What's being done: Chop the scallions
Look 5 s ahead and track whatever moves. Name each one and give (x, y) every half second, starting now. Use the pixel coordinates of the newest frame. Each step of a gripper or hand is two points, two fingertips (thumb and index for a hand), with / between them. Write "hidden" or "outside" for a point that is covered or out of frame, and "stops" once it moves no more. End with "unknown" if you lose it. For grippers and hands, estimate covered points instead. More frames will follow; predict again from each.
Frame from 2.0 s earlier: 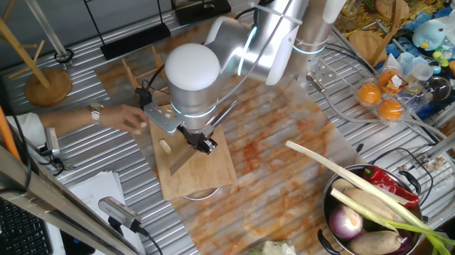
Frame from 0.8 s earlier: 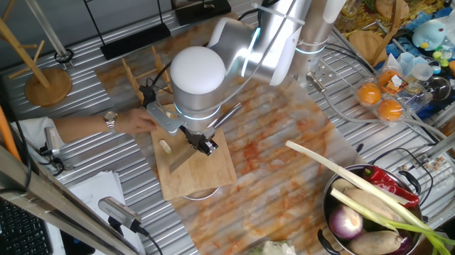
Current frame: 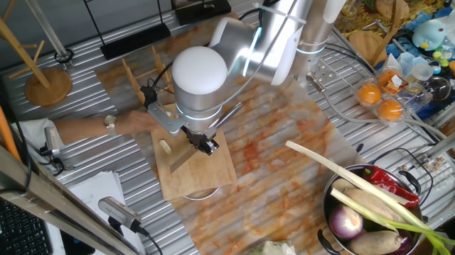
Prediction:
steel kitchen knife: (202, 140) (202, 140) (203, 140) (203, 140) (203, 140) (203, 140) (204, 139) (204, 138) (205, 137) (203, 129) (196, 119)
thick white scallion piece: (164, 145) (164, 145) (164, 145) (164, 145) (164, 145) (164, 145) (169, 146) (175, 148) stops
thick white scallion piece: (168, 149) (168, 149) (168, 149) (168, 149) (168, 149) (168, 149) (172, 150) (178, 152) (181, 154) stops
human hand: (153, 120)/(162, 123) (152, 120)/(161, 121) (152, 119)/(159, 119) (151, 119)/(159, 118) (150, 118)/(158, 117) (151, 122)/(160, 122) (159, 134)/(170, 140) (162, 134)/(174, 141) (158, 126)/(169, 133) (122, 108)/(133, 109) (62, 100)/(74, 99)
gripper: (199, 147)/(199, 147) (200, 146)/(200, 145) (200, 146)/(200, 146) (200, 146)/(200, 146) (200, 146)/(200, 145) (200, 146)/(200, 146) (201, 146)/(201, 145) (201, 144)/(201, 144) (202, 143)/(202, 143) (202, 139)/(202, 139) (194, 124)/(194, 124)

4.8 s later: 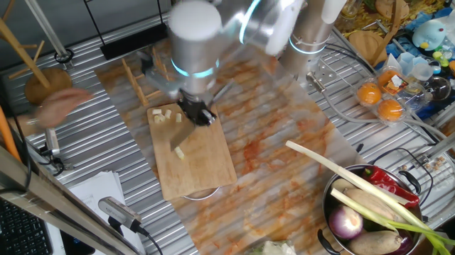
steel kitchen knife: (199, 118) (190, 120) (180, 120) (176, 121) (177, 124) (177, 126) (178, 135) (179, 143) stops
human hand: (80, 96)/(92, 94) (43, 103)/(55, 104) outside outside outside outside outside outside outside outside outside
gripper: (199, 128)/(198, 128) (186, 128)/(186, 128) (173, 131)/(172, 131) (174, 129)/(174, 128) (175, 128)/(174, 128) (173, 135)/(173, 135) (175, 138)/(175, 138) (176, 153)/(176, 152) (177, 150)/(177, 150) (178, 149)/(178, 148) (176, 145)/(175, 144)

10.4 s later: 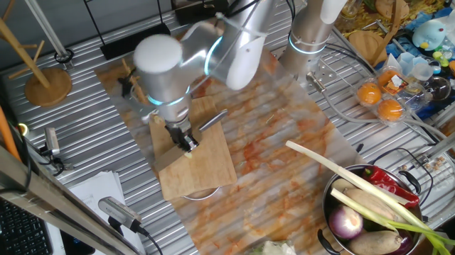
steel kitchen knife: (187, 142) (185, 144) (176, 150) (179, 149) (187, 143) (187, 144) (181, 149) (181, 149) (187, 145) stops
gripper: (186, 149)/(186, 149) (185, 152)/(185, 151) (175, 157)/(175, 157) (172, 161)/(172, 161) (190, 147)/(190, 147) (187, 150)/(187, 150) (177, 158)/(177, 158) (177, 159)/(177, 159) (185, 153)/(185, 153) stops

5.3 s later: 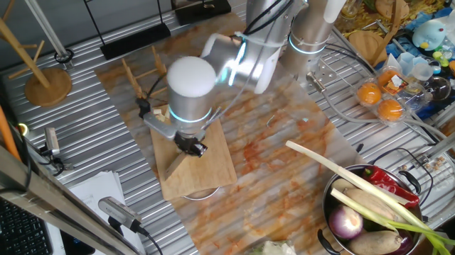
steel kitchen knife: (191, 145) (189, 140) (189, 135) (188, 130) (187, 125) (189, 121) (190, 116) stops
gripper: (187, 153)/(187, 153) (189, 144)/(189, 144) (187, 142)/(187, 142) (184, 139)/(183, 139) (183, 132)/(182, 131) (183, 130)/(183, 130) (185, 119)/(185, 119) (182, 121)/(182, 121) stops

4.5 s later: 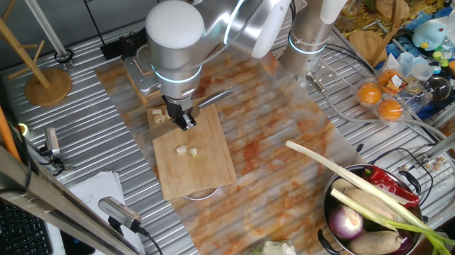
steel kitchen knife: (188, 116) (188, 113) (171, 105) (159, 93) (155, 92) (156, 94) (156, 96) (154, 100) (155, 102) (157, 109) (159, 111)
small scallion piece: (156, 111) (156, 111) hidden (156, 111) (156, 111) (156, 111) (156, 111) (157, 111) (159, 114) (163, 118) (165, 121)
small scallion piece: (162, 118) (162, 118) (162, 118) (162, 118) (162, 118) (162, 118) (162, 118) (162, 118) (163, 118) (166, 122) (167, 125)
gripper: (180, 124)/(180, 123) (180, 124)/(180, 123) (169, 112)/(169, 112) (156, 98)/(156, 98) (151, 99)/(150, 99) (156, 98)/(156, 98) (153, 103)/(153, 103) (151, 108)/(151, 108) (153, 111)/(152, 110) (154, 117)/(154, 117) (156, 121)/(156, 121)

